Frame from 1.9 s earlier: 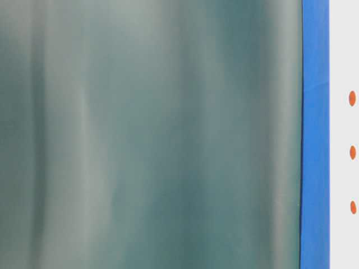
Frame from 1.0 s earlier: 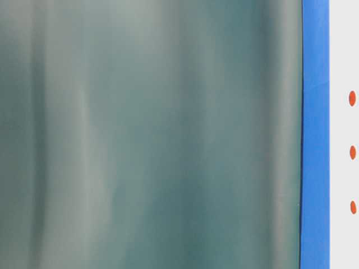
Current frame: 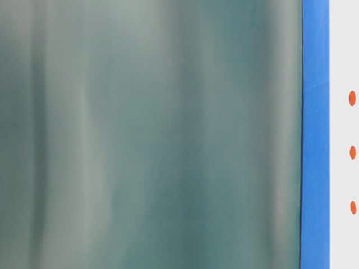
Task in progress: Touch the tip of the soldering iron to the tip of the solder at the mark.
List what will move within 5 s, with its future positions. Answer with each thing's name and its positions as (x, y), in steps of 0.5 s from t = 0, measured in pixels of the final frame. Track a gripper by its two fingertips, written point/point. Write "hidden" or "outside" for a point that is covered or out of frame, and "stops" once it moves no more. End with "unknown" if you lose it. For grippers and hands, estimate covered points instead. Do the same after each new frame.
red-handled soldering iron: hidden hidden hidden hidden hidden (338, 12) (323, 19) (305, 27) (298, 35) (298, 44) (298, 48)
yellow solder wire: hidden hidden hidden hidden hidden hidden hidden hidden (302, 225) (327, 248) (347, 241)
left gripper: outside outside outside outside outside outside outside outside (299, 230)/(301, 235) (320, 262)/(322, 264) (337, 261)/(339, 266)
right gripper: outside outside outside outside outside outside outside outside (306, 11)/(309, 5) (307, 21)/(309, 16) (306, 25)/(309, 19)

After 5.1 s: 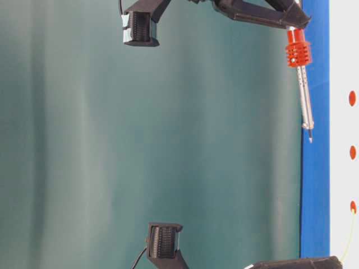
red-handled soldering iron: (298, 48) (303, 60) (318, 99) (326, 113) (327, 115) (327, 115) (327, 115) (327, 115) (327, 115) (322, 112) (308, 78)
yellow solder wire: (350, 239) (350, 239) (350, 239) (350, 239) (351, 239) (352, 239) (352, 239) (349, 240) (336, 245) (327, 248) (324, 249)
left gripper: (339, 259)/(342, 265) (339, 259)/(342, 265) (339, 259)/(342, 265) (340, 259)/(342, 265) (341, 260)/(343, 266) (343, 261)/(345, 266) (343, 261)/(345, 266) (340, 261)/(342, 267) (325, 264)/(328, 268) outside outside
right gripper: (306, 25)/(309, 19) (311, 37)/(314, 31) (325, 77)/(327, 70) (333, 91)/(336, 85) (335, 94)/(337, 87) (335, 94)/(337, 87) (335, 94)/(337, 87) (335, 94)/(337, 87) (335, 93)/(337, 86) (330, 91)/(333, 84) (316, 55)/(318, 49)

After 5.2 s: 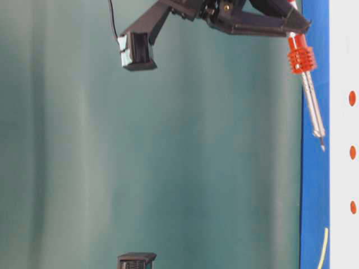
red-handled soldering iron: (300, 54) (299, 49) (301, 46) (307, 43) (314, 48) (321, 54) (327, 59) (327, 59) (327, 59) (327, 59) (321, 58)
yellow solder wire: (324, 249) (322, 244) (314, 224) (326, 212) (331, 212) (336, 213) (339, 213) (339, 213) (339, 213) (338, 215) (330, 219)
left gripper: outside outside (311, 225)/(313, 230) (333, 194)/(335, 200) (337, 196)/(339, 202) (341, 198)/(343, 203) (345, 199)/(347, 205) (345, 199)/(347, 205) (345, 199)/(347, 205) (344, 201)/(345, 206) (332, 211)/(334, 216)
right gripper: (307, 30)/(310, 24) (307, 23)/(309, 17) (308, 21)/(311, 15) (314, 18)/(317, 11) (321, 24)/(324, 17) (329, 30)/(331, 23) (335, 35)/(337, 28) (335, 35)/(337, 28) (335, 35)/(337, 28) (335, 35)/(337, 28) (329, 34)/(331, 28)

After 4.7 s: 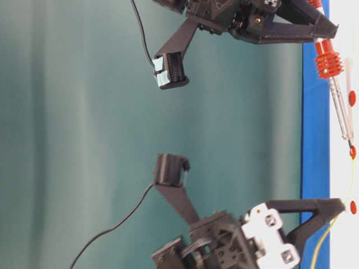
red-handled soldering iron: (327, 59) (316, 58) (308, 49) (304, 26) (300, 4) (300, 4) (310, 4) (326, 8) stops
yellow solder wire: (338, 216) (324, 221) (313, 220) (304, 208) (295, 196) (316, 180) (319, 182) stops
left gripper: (343, 202)/(344, 208) (324, 217)/(326, 222) (312, 216)/(314, 221) (309, 192)/(311, 197) (306, 168)/(307, 173) (336, 138)/(338, 143) (342, 140)/(344, 145) (342, 141)/(344, 146) stops
right gripper: (335, 35)/(337, 28) (324, 34)/(326, 27) (317, 34)/(320, 27) outside outside outside outside outside outside outside outside

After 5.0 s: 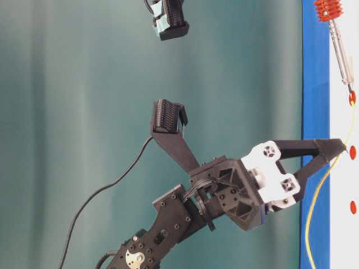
red-handled soldering iron: (329, 10) (329, 10) (328, 10) (328, 10) (322, 10) (297, 6) (273, 3) hidden hidden hidden hidden
yellow solder wire: (320, 183) (319, 183) (311, 193) (303, 203) (296, 212) (296, 216) (298, 216) hidden hidden hidden hidden
left gripper: (343, 142)/(346, 148) (342, 142)/(344, 148) (326, 163)/(329, 169) (311, 184)/(313, 189) (297, 203)/(300, 208) (295, 212)/(297, 218) (295, 216)/(298, 222) outside outside outside outside

